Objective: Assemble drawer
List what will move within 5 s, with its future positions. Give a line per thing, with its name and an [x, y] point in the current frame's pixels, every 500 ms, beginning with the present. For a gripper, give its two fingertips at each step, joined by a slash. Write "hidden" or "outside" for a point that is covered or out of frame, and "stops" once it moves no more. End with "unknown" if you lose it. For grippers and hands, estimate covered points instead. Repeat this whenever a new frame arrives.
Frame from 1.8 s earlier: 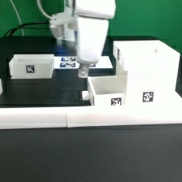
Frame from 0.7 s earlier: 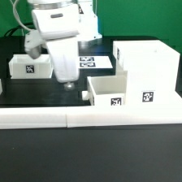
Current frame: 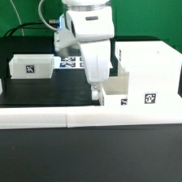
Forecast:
white drawer with knob: [119, 92] [120, 92] [121, 92] [125, 92] [132, 92] [136, 92] stops
gripper: [95, 88]/[90, 73] [94, 88]/[90, 73] [80, 89]/[77, 74] [93, 91]/[90, 76] [104, 91]/[102, 75] [93, 90]/[94, 75] [85, 75]/[88, 65] [83, 70]/[88, 61] [71, 67]/[85, 60] [62, 62]/[86, 58] [59, 58]/[85, 56]

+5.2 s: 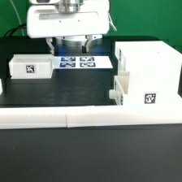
white drawer with knob: [32, 66] [32, 66] [32, 66] [32, 66] [32, 66] [33, 66] [34, 66] [37, 64] [50, 57] [58, 63] [61, 66]
gripper: [56, 54]/[81, 53] [51, 55]/[76, 53] [47, 56]/[71, 54] [35, 60]/[59, 58] [38, 67]/[61, 66] [41, 67]/[60, 67] [50, 67]/[51, 67] [51, 65]/[53, 65] [64, 56]/[66, 56] [74, 63]/[76, 63] [74, 64]/[75, 64]

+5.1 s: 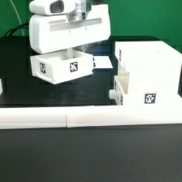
white drawer with knob: [61, 66] [72, 68] [82, 69] [89, 70] [92, 72] [94, 73] [98, 73] [100, 75] [100, 75] [101, 76] [103, 76]
gripper: [73, 65]/[75, 64] [76, 64]/[76, 64] [74, 66]/[74, 65] [75, 66]/[75, 65] [79, 68]/[79, 67] [80, 70]/[80, 70] [84, 70]/[84, 70] [86, 72]/[86, 71] [87, 72]/[87, 71] [86, 72]/[86, 72] [90, 72]/[90, 72]

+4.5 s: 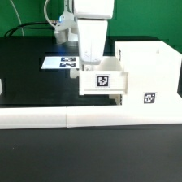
white drawer with knob: [101, 76] [103, 76] [104, 76] [106, 76] [107, 77] stops
gripper: [86, 72]/[86, 72] [90, 72]/[90, 72] [91, 72]/[91, 72] [92, 73]/[92, 72] [91, 74]/[91, 73] [94, 74]/[94, 73] [94, 74]/[93, 70] [90, 60]/[88, 51] [57, 49]/[57, 40] [53, 66]/[52, 54] [57, 76]/[58, 62]

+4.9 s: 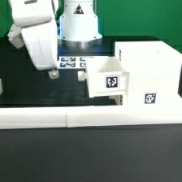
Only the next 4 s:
white drawer with knob: [108, 77] [111, 76] [114, 76] [117, 75] [117, 75] [125, 75] [139, 75] stops
gripper: [54, 76]/[54, 62] [70, 76]/[71, 62] [80, 78]/[81, 63] [83, 79]/[86, 63] [82, 79]/[86, 64] [84, 78]/[84, 63] [106, 79]/[106, 63] [90, 77]/[94, 62] [85, 67]/[98, 56]

